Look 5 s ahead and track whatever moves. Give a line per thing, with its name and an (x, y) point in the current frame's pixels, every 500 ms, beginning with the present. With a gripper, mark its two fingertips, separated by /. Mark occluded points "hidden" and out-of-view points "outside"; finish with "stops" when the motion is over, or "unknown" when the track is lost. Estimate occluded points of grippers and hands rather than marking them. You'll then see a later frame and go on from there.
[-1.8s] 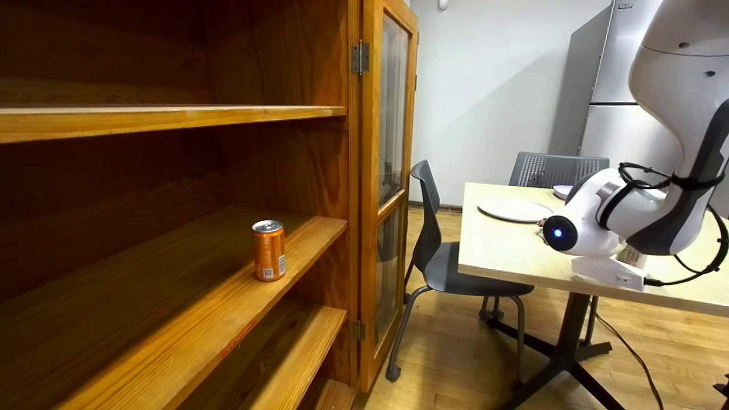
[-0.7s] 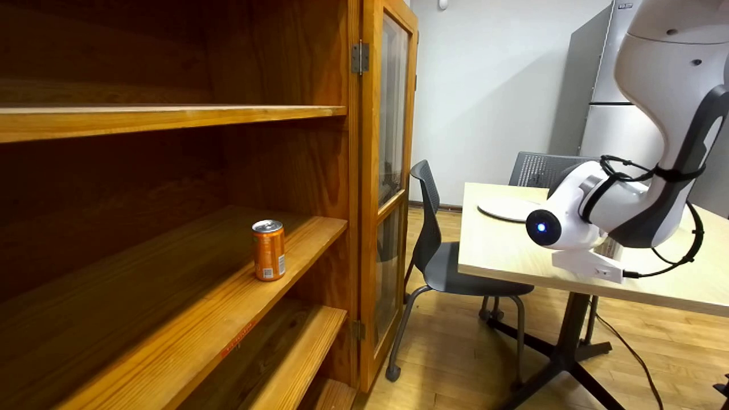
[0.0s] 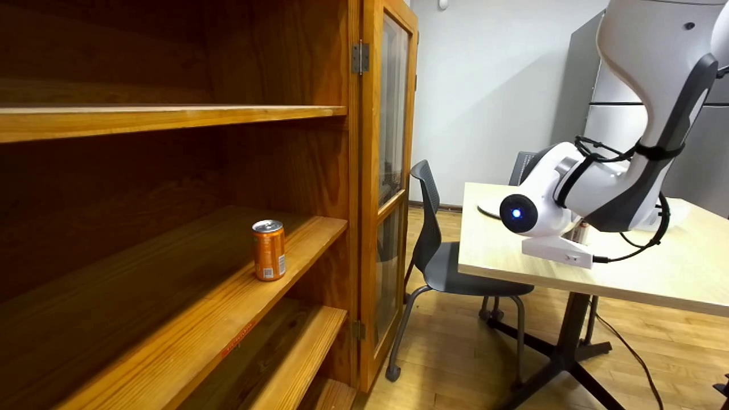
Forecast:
silver soda can: (578, 226) (545, 220) (512, 215) (478, 210) (452, 210) hidden hidden hidden (367, 206) (350, 205) (327, 204)
gripper: (596, 215)/(569, 213) (564, 207)/(537, 206) (529, 199)/(503, 199) (492, 195)/(467, 196) (456, 192)/(431, 194) (428, 192)/(403, 195) (406, 187)/(380, 191) (389, 187)/(363, 195) (377, 184)/(352, 194) (362, 180)/(337, 191) (337, 178)/(311, 190)

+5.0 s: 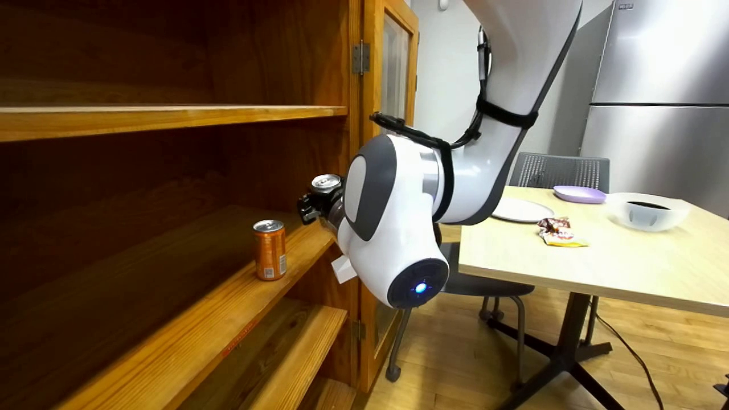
silver soda can: (327, 204) (322, 201) (312, 197) (313, 196) (322, 200) (320, 204) (314, 207) stops
gripper: (337, 178)/(311, 190) (331, 176)/(305, 188) (321, 172)/(294, 184) (326, 171)/(300, 182) (334, 177)/(310, 189) (330, 182)/(307, 193) (325, 184)/(302, 196) (322, 188)/(299, 200) stops

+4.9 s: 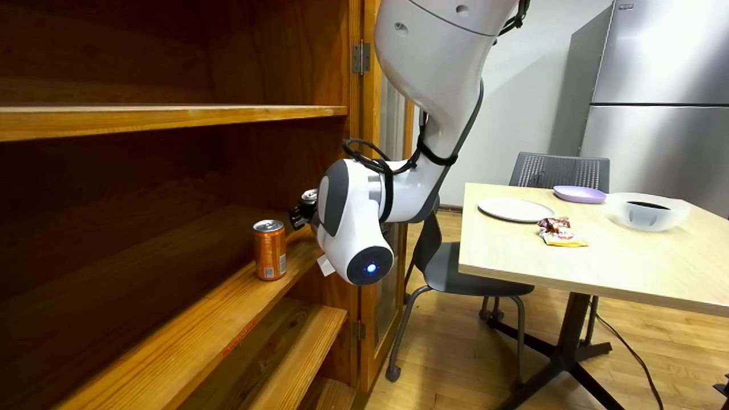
gripper: (323, 191)/(301, 202) (324, 193)/(303, 204) (326, 193)/(306, 203) (329, 190)/(303, 202) (332, 188)/(303, 202) (332, 188)/(302, 202) (334, 188)/(304, 202) (336, 189)/(305, 203) (348, 190)/(316, 207) (374, 193)/(340, 211) (413, 195)/(379, 213)

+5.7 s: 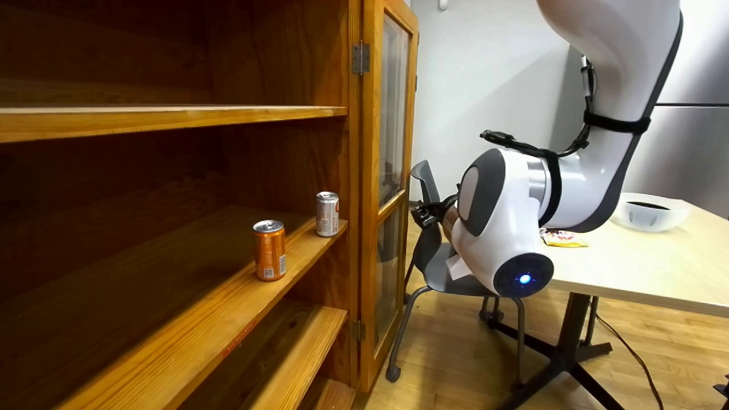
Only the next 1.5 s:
gripper: (458, 187)/(423, 203) (482, 184)/(444, 196) (504, 185)/(465, 195) (511, 187)/(472, 198)

